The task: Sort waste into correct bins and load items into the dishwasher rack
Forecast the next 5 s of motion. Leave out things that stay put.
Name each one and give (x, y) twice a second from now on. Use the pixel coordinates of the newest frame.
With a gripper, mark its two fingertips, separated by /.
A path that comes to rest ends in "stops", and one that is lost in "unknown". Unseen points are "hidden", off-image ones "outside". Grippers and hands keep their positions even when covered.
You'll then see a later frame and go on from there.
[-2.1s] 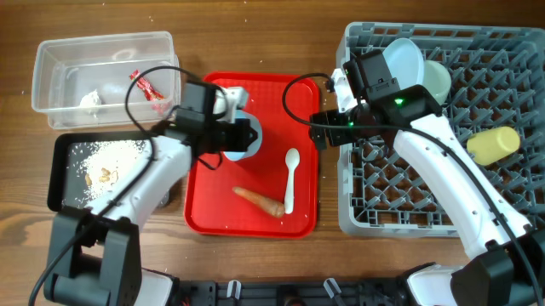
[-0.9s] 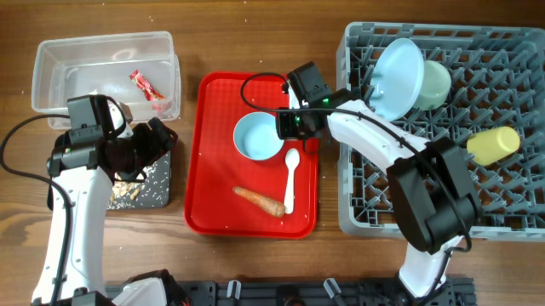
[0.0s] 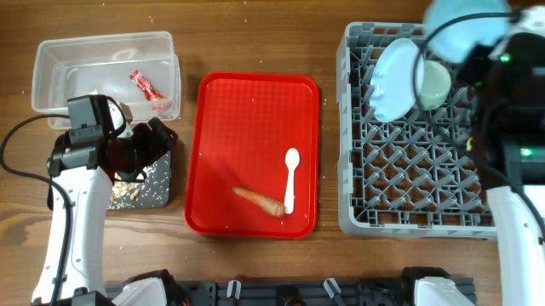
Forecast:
small light blue bowl: (466, 25) hidden (528, 83) hidden hidden (498, 83) stops
white plastic spoon: (290, 179) (290, 179) (290, 179) (290, 179) (290, 179) (290, 179) (290, 179) (292, 180) (293, 180) (306, 162) (343, 162)
robot's right gripper: (510, 37)/(510, 37) outside (530, 87)/outside (506, 61)/(539, 71) (411, 56)/(449, 58) (299, 118)/(333, 111) (275, 163)/(308, 163) (289, 162)/(302, 162) (292, 162)/(302, 163) (308, 135)/(320, 136) (365, 125)/(377, 125)

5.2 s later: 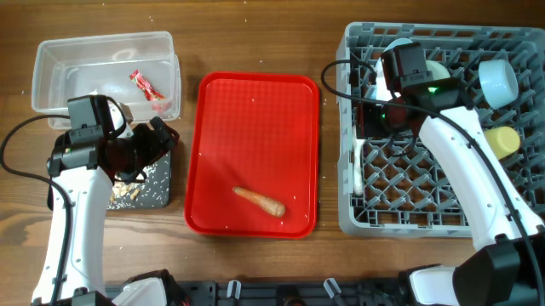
carrot: (261, 201) (261, 201) (261, 201) (263, 199) (234, 181) (185, 153) (142, 164) (106, 173) stops
robot's left gripper: (146, 160)/(177, 135) (170, 166)/(203, 144) (234, 191)/(270, 173) (261, 207)/(284, 194) (259, 190)/(262, 188) (185, 148)/(188, 146) (99, 165)/(100, 162) (98, 187)/(112, 160) (120, 129)/(140, 103) (165, 181)/(205, 169) (149, 177)/(197, 171)
robot's right gripper: (358, 126)/(386, 125) (368, 131)/(399, 132) (378, 144)/(410, 146) (376, 143)/(408, 144) (376, 142)/(408, 144) (376, 142)/(408, 143) (376, 142)/(408, 143) (376, 142)/(408, 143) (338, 93)/(366, 92) (359, 121)/(390, 126) (365, 149)/(409, 154)

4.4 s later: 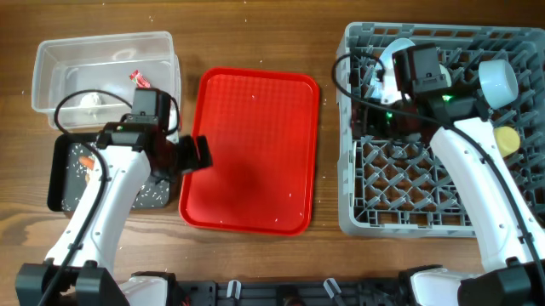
robot's left gripper: (170, 171)/(209, 159) (156, 175)/(202, 169) (136, 184)/(184, 178) (137, 184)/(185, 179) (137, 184)/(185, 179) (137, 185)/(185, 179) (137, 185)/(185, 179) (137, 185)/(185, 179) (137, 185)/(185, 179) (137, 185)/(185, 179) (124, 196)/(170, 183)
robot's right gripper: (352, 122)/(383, 127) (353, 148)/(397, 150) (375, 152)/(419, 160) (377, 151)/(421, 160) (416, 157)/(459, 171) (402, 147)/(448, 146) (398, 147)/(443, 145) (380, 158)/(421, 154) stops

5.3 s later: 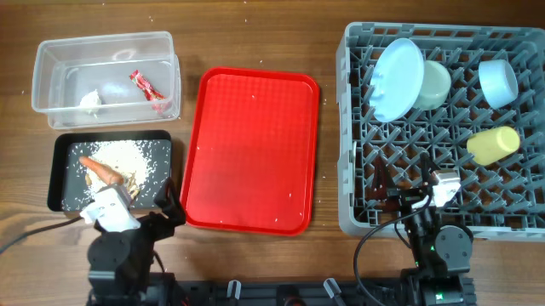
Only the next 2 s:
robot's left gripper: (127, 194)/(169, 180) (146, 161)/(190, 162) (150, 161)/(194, 164) stops

